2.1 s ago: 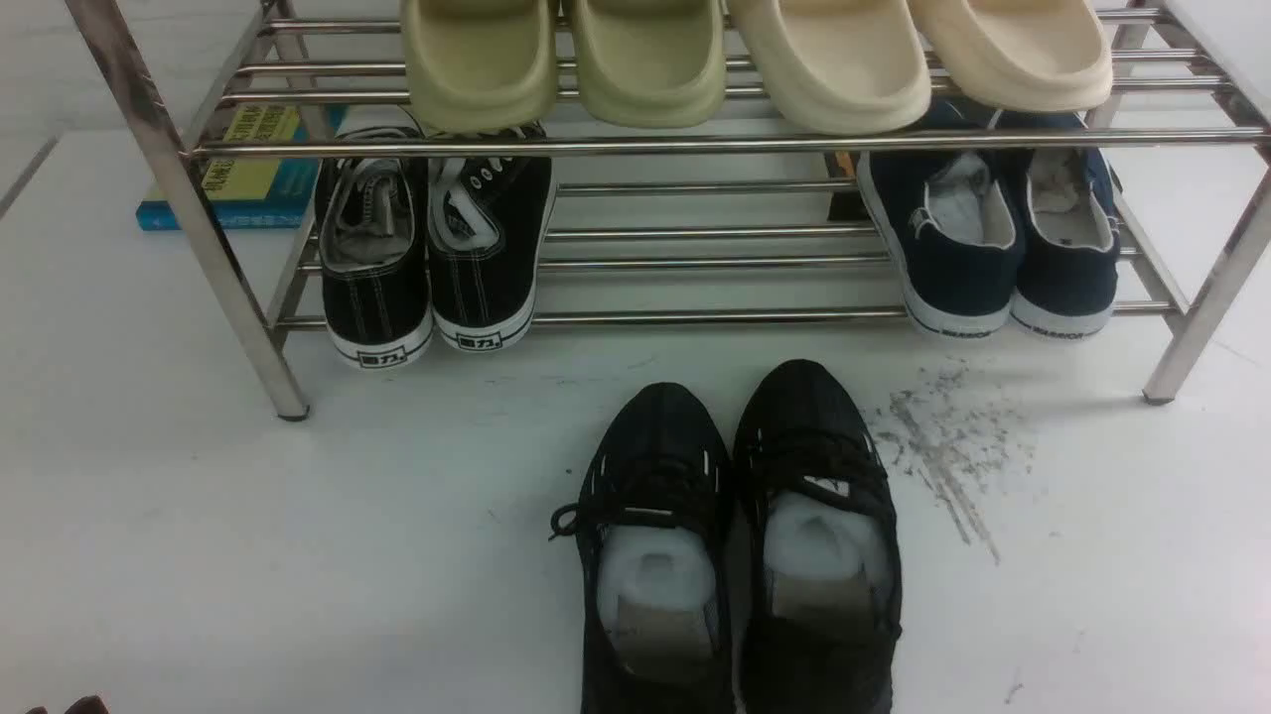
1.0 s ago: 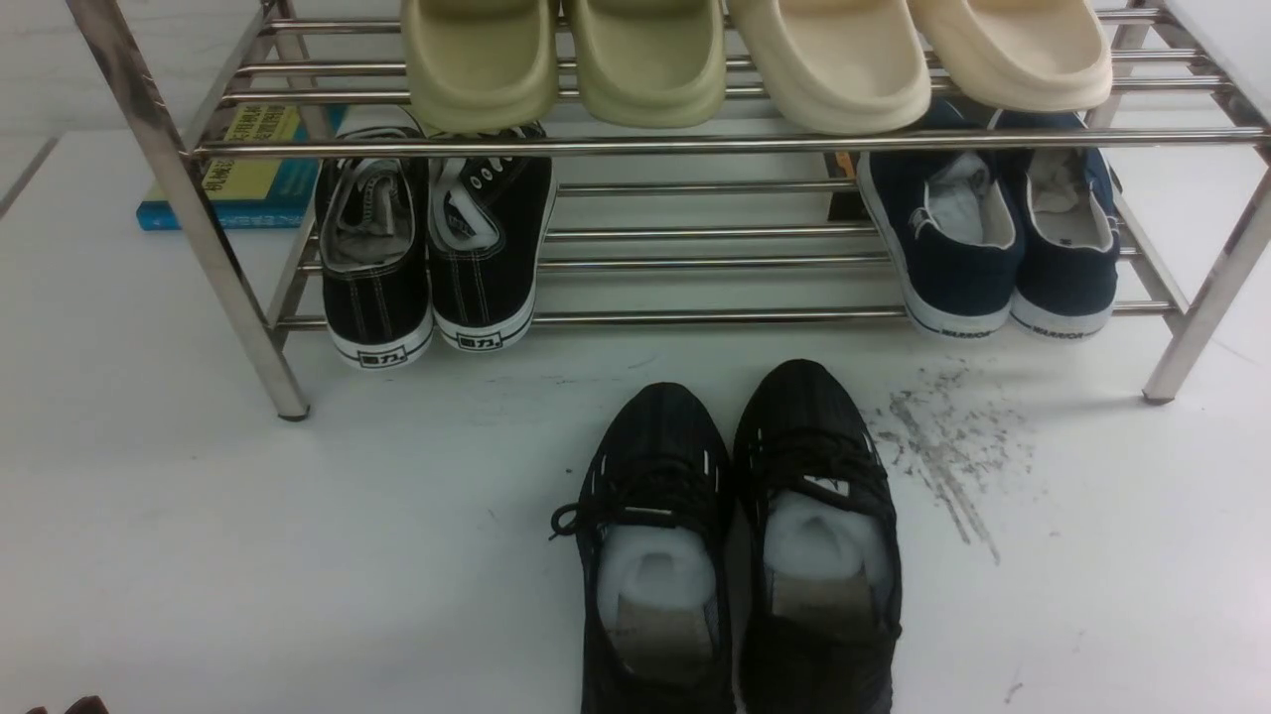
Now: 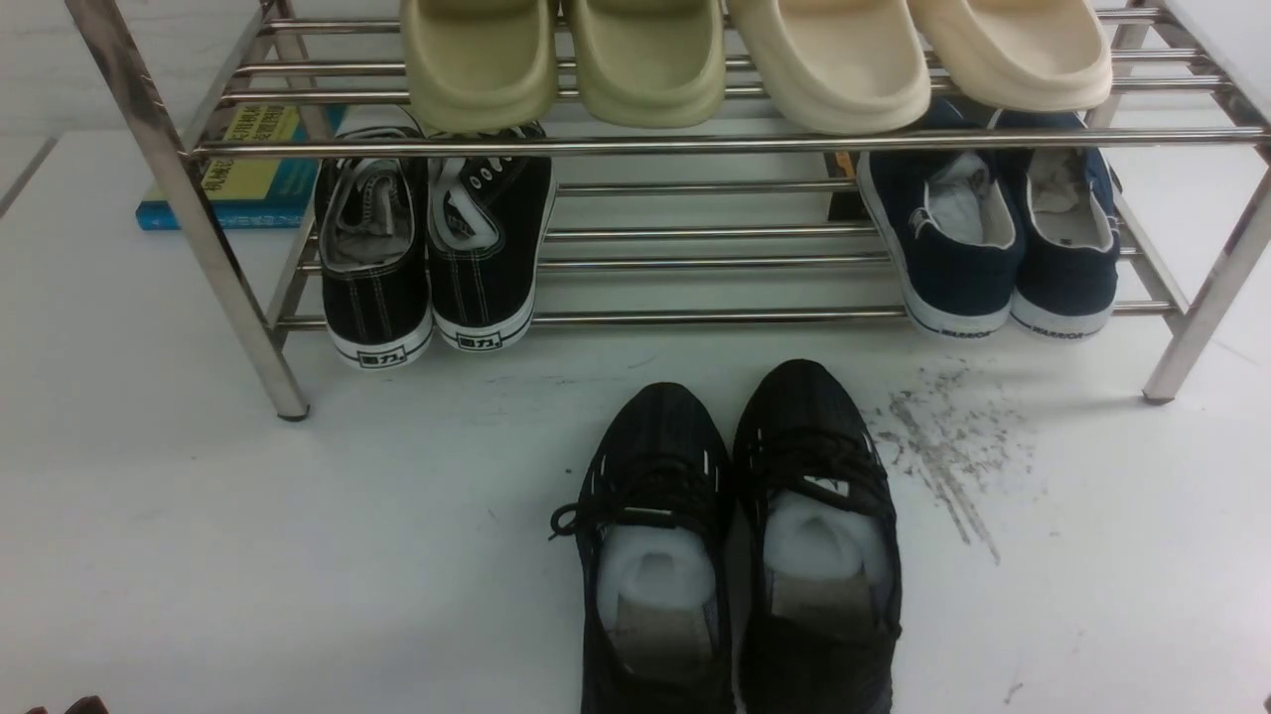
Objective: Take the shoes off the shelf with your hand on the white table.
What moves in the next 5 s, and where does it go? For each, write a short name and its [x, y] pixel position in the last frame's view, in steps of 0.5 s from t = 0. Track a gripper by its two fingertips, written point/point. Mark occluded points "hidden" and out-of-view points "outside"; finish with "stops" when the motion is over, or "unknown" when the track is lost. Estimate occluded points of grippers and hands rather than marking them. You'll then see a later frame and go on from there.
navy slip-on shoe: [939, 214] [939, 214] [939, 214] [939, 214] [939, 214] [939, 214] [939, 215] [939, 216] [947, 221] [966, 244] [1015, 300]
robot's right gripper: outside outside outside outside [1064, 399]/[1090, 390] [910, 253]/[990, 234] [898, 244]/[973, 220] [895, 271]/[963, 241] [932, 257]/[944, 251] [962, 257]/[973, 253] [998, 305]/[1010, 300]

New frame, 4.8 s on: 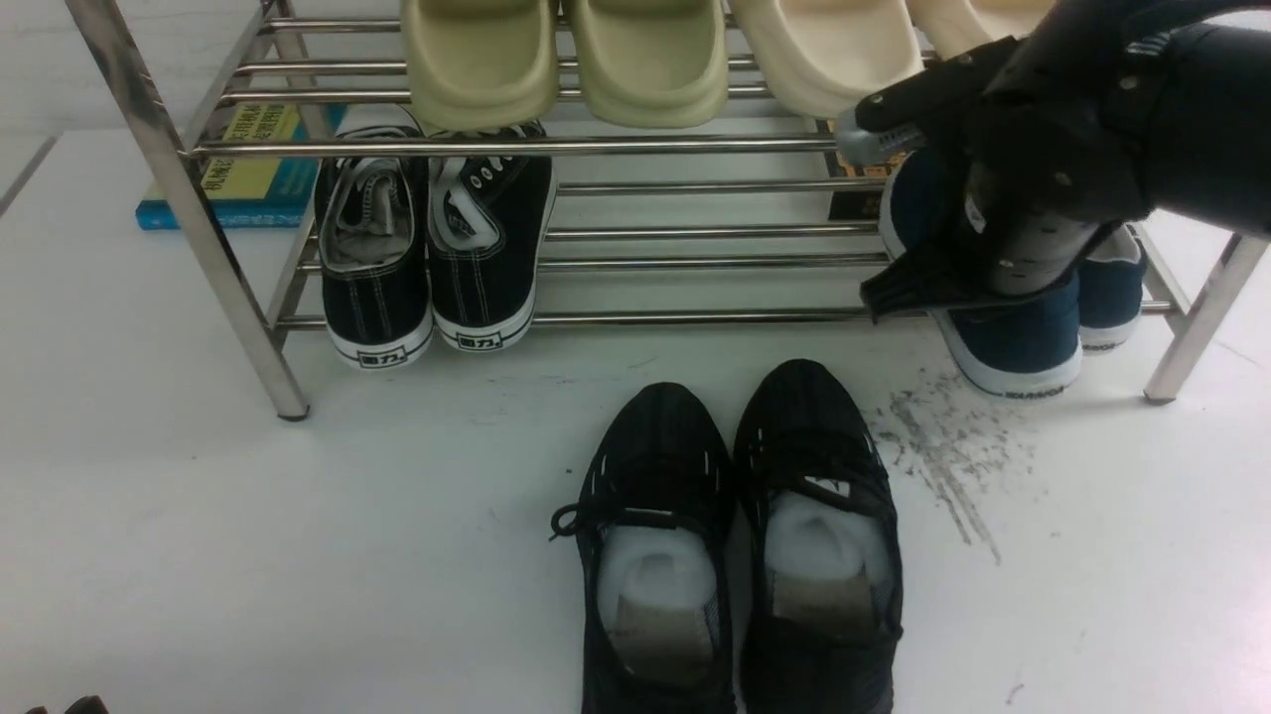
navy slip-on shoe: [981, 272] [1066, 341] [1138, 549] [987, 510] [976, 513] stops
navy slip-on shoe: [1066, 222] [1066, 228] [1066, 228] [1066, 228] [1066, 228] [1066, 228] [1066, 228] [1066, 230] [1085, 251] [1130, 292] [1200, 397]
robot's right gripper: [976, 294]/[987, 289] [1060, 333]/[1074, 328] [1134, 531]/[1146, 526] [973, 537]/[984, 533] [936, 572]/[950, 567] [911, 555]/[999, 531] [1013, 306]/[1118, 268] [1040, 294]/[1131, 259] [1068, 280]/[1091, 267] [1116, 294]/[1123, 291] [1218, 403]/[1226, 401]

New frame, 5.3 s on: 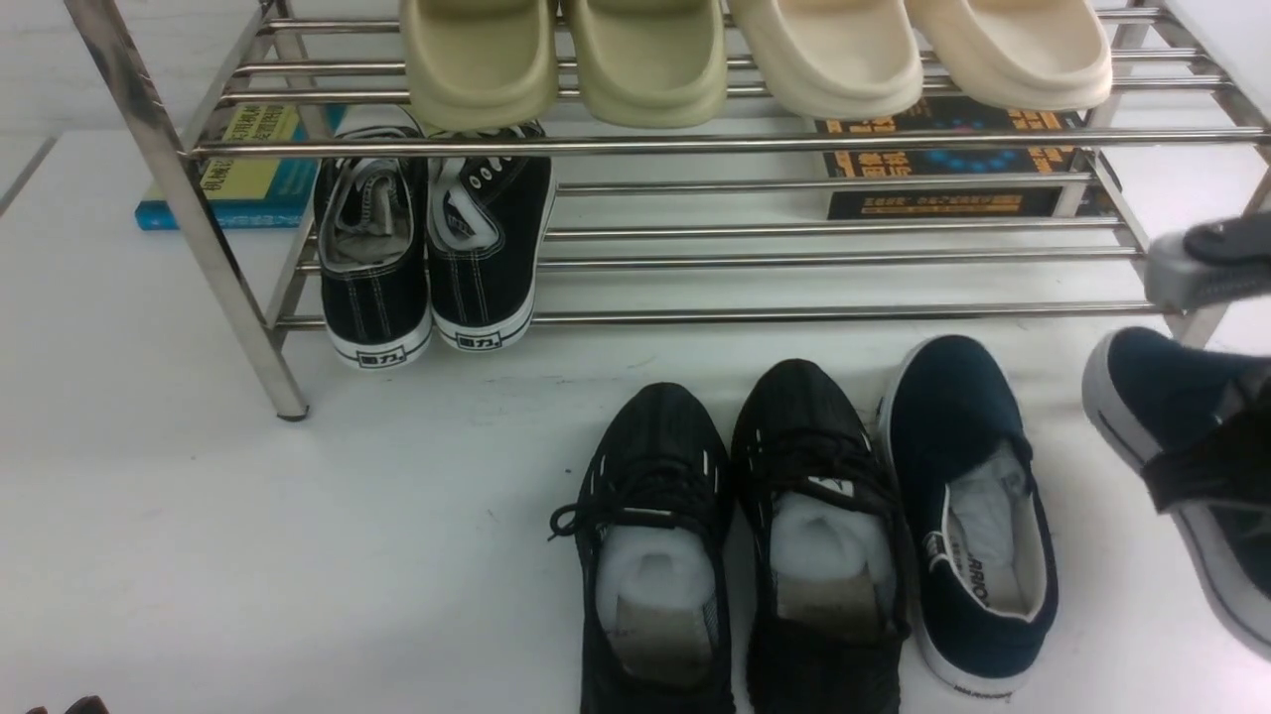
navy slip-on shoe: [1231, 490] [1189, 497] [1153, 502] [1133, 510] [1112, 518] stops
robot's right gripper: [1247, 504]/[1256, 502] [1170, 521]/[1178, 520] [1118, 568]/[1126, 568] [1087, 576]/[1107, 576] [1070, 539]/[1137, 538] outside outside outside outside outside outside

